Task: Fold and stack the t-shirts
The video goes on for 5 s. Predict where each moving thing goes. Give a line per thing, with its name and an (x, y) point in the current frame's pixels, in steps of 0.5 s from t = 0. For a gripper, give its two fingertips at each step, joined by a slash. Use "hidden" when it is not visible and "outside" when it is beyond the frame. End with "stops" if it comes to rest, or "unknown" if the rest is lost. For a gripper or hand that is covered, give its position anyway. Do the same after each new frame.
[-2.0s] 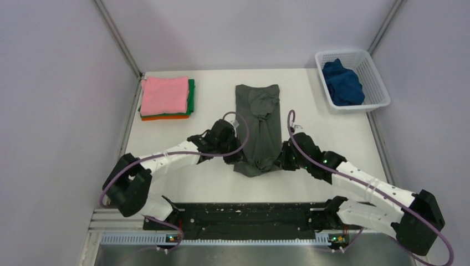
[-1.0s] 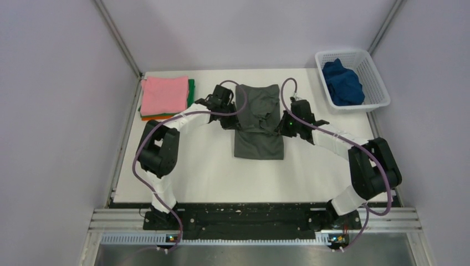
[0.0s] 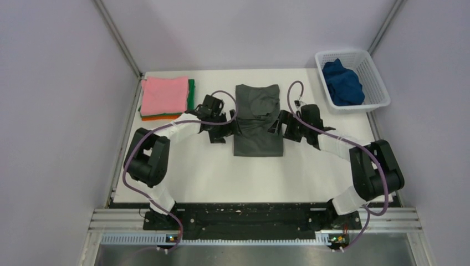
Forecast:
dark grey t-shirt: (258, 120) (258, 120) (258, 120) (258, 120) (258, 120) (259, 122) (257, 141) (256, 147) (256, 144) (256, 140) (257, 138)
robot's left gripper: (226, 142)/(243, 135) (231, 155)/(247, 148) (233, 155)/(246, 149) (239, 153)/(239, 153) (240, 153)/(240, 153) (240, 153)/(240, 153) (233, 176)/(233, 176) (231, 170)/(231, 170) (233, 140)/(233, 140) (236, 124)/(236, 124) (239, 119)/(239, 119)
robot's right gripper: (267, 131)/(282, 135) (252, 126)/(264, 130) (248, 111)/(260, 116) (268, 112)/(281, 115) (279, 145)/(290, 150) (279, 152)/(280, 153) (280, 174)/(280, 174) (279, 168)/(279, 168) (280, 144)/(280, 144) (279, 129)/(280, 129) (279, 124)/(279, 124)

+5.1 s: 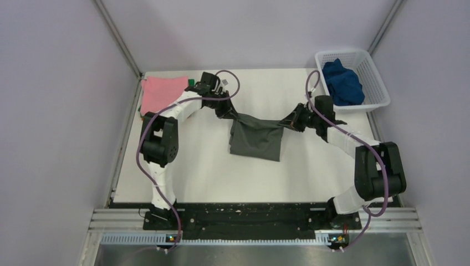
dark grey t-shirt: (257, 137) (258, 134) (258, 134) (257, 134) (258, 132) (258, 132) (258, 132) (263, 132) (258, 128) (222, 104) (188, 87)
robot's left gripper: (239, 118)/(239, 118) (231, 114)/(245, 106) (241, 119)/(257, 114) (241, 118)/(257, 112) (236, 117)/(251, 111) (222, 119)/(240, 113) (232, 136)/(247, 132) (243, 133)/(246, 133) (239, 124)/(239, 124) (205, 94)/(205, 94) (178, 76)/(178, 76)
robot's right gripper: (279, 123)/(279, 123) (275, 116)/(284, 122) (277, 114)/(290, 119) (268, 114)/(279, 121) (268, 113)/(280, 120) (292, 120)/(306, 128) (309, 133)/(325, 143) (308, 138)/(325, 148) (310, 136)/(327, 146) (307, 138)/(323, 148) (306, 139)/(323, 148)

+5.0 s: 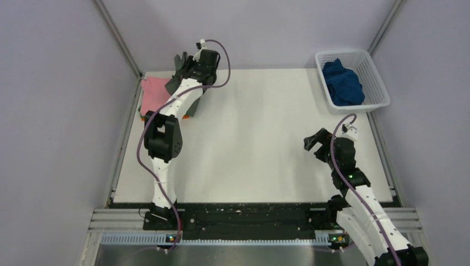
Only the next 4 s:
dark grey t-shirt: (186, 86) (183, 81) (179, 79) (173, 87) (170, 92) (165, 93) stops
robot's left gripper: (177, 75)/(177, 75) (175, 69)/(175, 69) (173, 66)/(173, 66) (162, 72)/(162, 72) (154, 84)/(154, 84) (137, 87)/(156, 85) (144, 81)/(164, 77) (179, 98)/(197, 91) (195, 149)/(214, 145)

